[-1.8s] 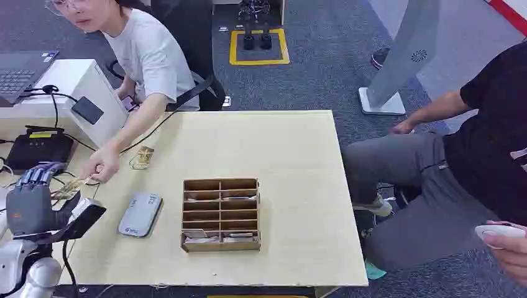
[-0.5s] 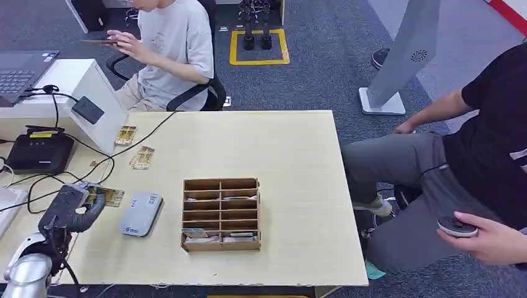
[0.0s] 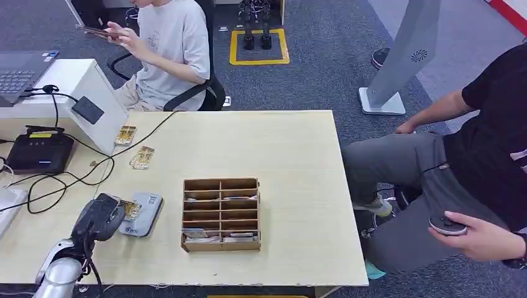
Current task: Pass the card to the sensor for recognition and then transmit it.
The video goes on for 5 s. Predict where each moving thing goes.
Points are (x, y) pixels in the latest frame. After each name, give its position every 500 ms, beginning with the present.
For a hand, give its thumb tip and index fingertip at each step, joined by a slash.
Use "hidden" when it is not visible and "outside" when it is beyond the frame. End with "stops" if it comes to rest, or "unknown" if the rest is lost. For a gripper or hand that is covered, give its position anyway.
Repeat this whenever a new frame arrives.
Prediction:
yellow picture card: (123, 207) (129, 212) (129, 212) (129, 212) (63, 119) (57, 91) (78, 99) (97, 88) (118, 110) (126, 130) (127, 130)
dark smartphone: (99, 32) (100, 27) (102, 21) (107, 20) (107, 22) (106, 38) (100, 49) (97, 46) (99, 37) (101, 24) (103, 12)
round white and black controller: (448, 226) (435, 247) (440, 247) (510, 170) (455, 167) (429, 164) (440, 157) hidden hidden hidden (502, 147)
robot hand: (122, 207)/(115, 201) (129, 214)/(124, 206) (128, 211)/(119, 201) (128, 210)/(119, 200) (64, 121)/(56, 115) (59, 93)/(51, 87) (79, 101)/(71, 93) (91, 128)/(82, 85) (111, 165)/(102, 107) (127, 209)/(132, 159) (140, 258)/(165, 217)
white-shirted person's right hand (as seen in image): (110, 35)/(107, 23) (114, 33)/(115, 21) (115, 27)/(123, 19) (120, 26)/(125, 15) (120, 28)/(121, 17) (110, 63)/(112, 68) (94, 91)/(94, 100) (101, 82)/(97, 88) (121, 99)/(119, 109) (127, 117)/(128, 130) (125, 120)/(129, 131)
white-shirted person's left hand (as seen in image): (110, 25)/(95, 34) (113, 23)/(99, 30) (112, 20)/(102, 25) (118, 18)/(105, 23) (118, 19)/(105, 24) (112, 33)/(105, 41) (103, 43)/(100, 53) (99, 42)/(94, 50) (99, 30)/(93, 37) (102, 17)/(95, 24) (107, 7)/(99, 14)
black-shirted person's right hand (as seen in image): (445, 212)/(429, 229) (429, 234)/(418, 253) (435, 233)/(423, 253) (515, 152)/(483, 170) (455, 156)/(438, 165) (429, 157)/(416, 160) (440, 152)/(424, 155) (493, 145)/(487, 159) outside outside (503, 142)/(484, 147)

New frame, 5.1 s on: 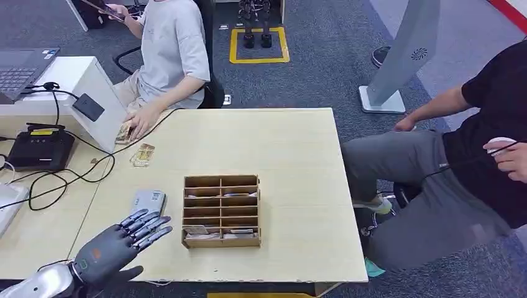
wooden card organizer: (221, 213) (221, 213) (221, 213) (221, 213) (220, 209) (213, 210) (206, 211) (202, 212) stops
dark smartphone: (103, 9) (95, 6) (97, 8) (98, 8) (100, 13) (105, 22) (110, 30) (113, 35) (116, 34) stops
round white and black controller: (502, 147) (483, 149) (482, 159) (482, 166) (483, 170) (496, 161) (508, 153) (517, 150) (517, 162) (519, 169) (521, 165)
robot hand: (142, 268)/(171, 229) (199, 258)/(219, 216) (211, 249)/(226, 205) (203, 243)/(218, 201) (196, 238)/(209, 194) (186, 240)/(200, 195) (176, 242)/(191, 196) (171, 241)/(186, 194) (166, 234)/(181, 189) (148, 232)/(169, 189) (120, 243)/(149, 199)
white-shirted person's right hand (as seen in image): (124, 120)/(129, 132) (129, 120)/(132, 132) (129, 112)/(135, 128) (122, 10)/(124, 2) (124, 8)/(124, 0) (129, 10)/(129, 2) (134, 13)/(135, 4) (136, 15)/(138, 6) (136, 17)/(139, 9) (132, 30)/(134, 24) (126, 46)/(124, 43)
white-shirted person's left hand (as seen in image): (108, 5)/(100, 12) (102, 5)/(95, 9) (98, 7)/(90, 9) (100, 7)/(93, 10) (100, 5)/(99, 16) (105, 14)/(105, 25) (109, 24)/(110, 35) (112, 30)/(114, 41) (114, 29)/(117, 39) stops
black-shirted person's right hand (as seen in image): (503, 142)/(484, 147) (486, 146)/(466, 150) (484, 154)/(464, 161) (485, 161)/(464, 168) (486, 165)/(465, 172) (498, 156)/(478, 163) (509, 148)/(490, 154) (518, 145)/(500, 150) (518, 156)/(501, 164) (520, 163)/(503, 171) (522, 160)/(504, 167)

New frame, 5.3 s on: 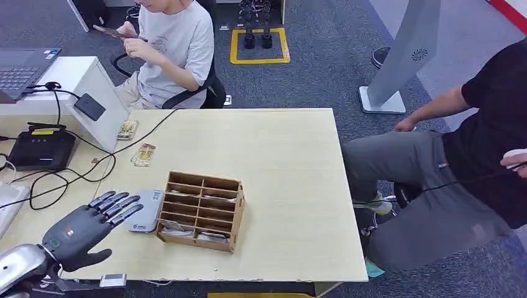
round white and black controller: (519, 160) (509, 160) (500, 161) (495, 161) (493, 165) (492, 168) (492, 172) stops
robot hand: (111, 252)/(142, 207) (129, 253)/(157, 208) (146, 255)/(171, 210) (155, 257)/(177, 212) (163, 249)/(180, 205) (169, 249)/(187, 204) (168, 246)/(185, 202) (167, 244)/(183, 201) (167, 241)/(182, 203) (168, 238)/(179, 207) (170, 236)/(175, 214)
white-shirted person's right hand (as seen in image): (126, 44)/(124, 40) (127, 38)/(124, 32) (129, 31)/(124, 25) (129, 30)/(124, 23) (129, 31)/(126, 23) (130, 29)/(130, 21) (131, 29)/(132, 21) (132, 29)/(135, 21) (132, 29)/(133, 20) stops
white-shirted person's left hand (as seen in image): (117, 30)/(120, 38) (117, 29)/(119, 37) (117, 27)/(119, 36) (117, 27)/(119, 36) (118, 26)/(119, 35) (118, 25)/(119, 33) (119, 24)/(116, 31) stops
black-shirted person's right hand (as seen in image): (520, 155)/(501, 162) (511, 155)/(492, 163) (503, 156)/(482, 164) (499, 155)/(478, 164) (497, 159)/(476, 168) (496, 162)/(476, 171) (496, 166)/(475, 175) (496, 170)/(475, 179) (497, 170)/(477, 180) (500, 169)/(481, 179) (501, 167)/(482, 176)

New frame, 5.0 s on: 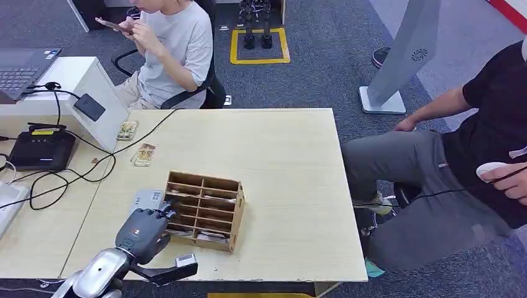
robot hand: (170, 236)/(175, 214) (170, 236)/(175, 213) (170, 236)/(175, 213) (169, 239)/(178, 209) (168, 244)/(183, 202) (168, 243)/(183, 201) (166, 243)/(183, 200) (166, 242)/(183, 199) (166, 239)/(179, 207) (167, 232)/(173, 222) (166, 229)/(172, 221)
white-shirted person's right hand (as seen in image): (133, 29)/(129, 21) (133, 28)/(128, 20) (132, 29)/(129, 21) (132, 29)/(131, 21) (133, 29)/(133, 21) (134, 27)/(135, 18) (138, 21)/(140, 13) stops
black-shirted person's right hand (as seen in image): (501, 167)/(482, 176) (501, 165)/(482, 174) (506, 157)/(480, 172) (508, 156)/(480, 171) (505, 161)/(482, 171) (507, 161)/(485, 171) (508, 162)/(487, 171) (509, 162)/(488, 172) (508, 163)/(489, 173) (508, 163)/(489, 173) outside

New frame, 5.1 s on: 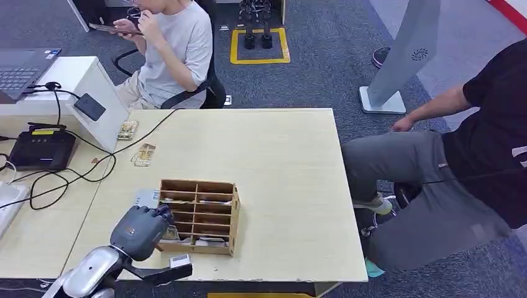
dark smartphone: (115, 30) (115, 32) (115, 34) (116, 41) (112, 53) (105, 61) hidden hidden hidden hidden hidden
round white and black controller: hidden hidden hidden hidden hidden hidden hidden hidden (517, 139) (513, 145) (515, 150)
robot hand: (166, 229)/(171, 221) (170, 204)/(175, 198) (155, 166)/(166, 165) (166, 156)/(146, 145) outside outside (90, 206)/(84, 150) (117, 184)/(123, 128) (152, 169)/(175, 118) (164, 187)/(191, 143) (160, 211)/(185, 167)
white-shirted person's right hand (as seen in image): (139, 20)/(143, 12) (138, 20)/(142, 12) (138, 19)/(142, 11) (138, 16)/(142, 8) (137, 75)/(138, 75) (140, 125)/(139, 130) (151, 166)/(157, 171) (161, 181)/(173, 184) (171, 177)/(183, 180) stops
white-shirted person's left hand (as seen in image): (114, 23)/(112, 33) (115, 24)/(116, 36) (116, 25)/(116, 38) (114, 32)/(119, 46) (104, 46)/(106, 54) (94, 53)/(97, 60) (90, 55)/(97, 63) (91, 56)/(98, 66) (92, 57)/(100, 67) (95, 59)/(102, 69) (97, 62)/(103, 72)
black-shirted person's right hand (as seen in image): outside outside outside outside outside outside (525, 119)/(519, 123) (522, 119)/(509, 124) (518, 123)/(498, 131) (515, 138)/(495, 147) (517, 144)/(498, 151)

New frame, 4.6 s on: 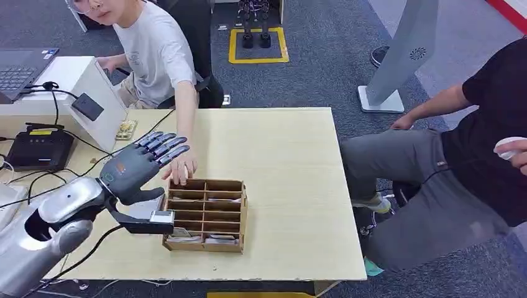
round white and black controller: (512, 148) (516, 151) (513, 143) (504, 142) (500, 145) (504, 143) (511, 140) stops
robot hand: (163, 190)/(189, 147) (160, 216)/(184, 172) (164, 217)/(184, 173) (176, 214)/(192, 167) (182, 211)/(197, 163) (181, 208)/(193, 173) (179, 205)/(188, 185) (177, 202)/(183, 197) (175, 203)/(184, 182) (174, 205)/(185, 166) (173, 206)/(186, 157)
white-shirted person's right hand (as seen in image): (163, 177)/(175, 183) (170, 174)/(181, 179) (177, 170)/(197, 173) (206, 174)/(226, 185) (211, 178)/(232, 188) (212, 179)/(231, 187) (213, 179)/(231, 186) stops
black-shirted person's right hand (as seen in image): (514, 142)/(494, 150) (518, 145)/(499, 151) (515, 137)/(494, 144) (506, 136)/(484, 143) (503, 140)/(480, 147) (507, 138)/(486, 144) (513, 134)/(493, 140) (519, 131)/(501, 136) (518, 132)/(498, 137) stops

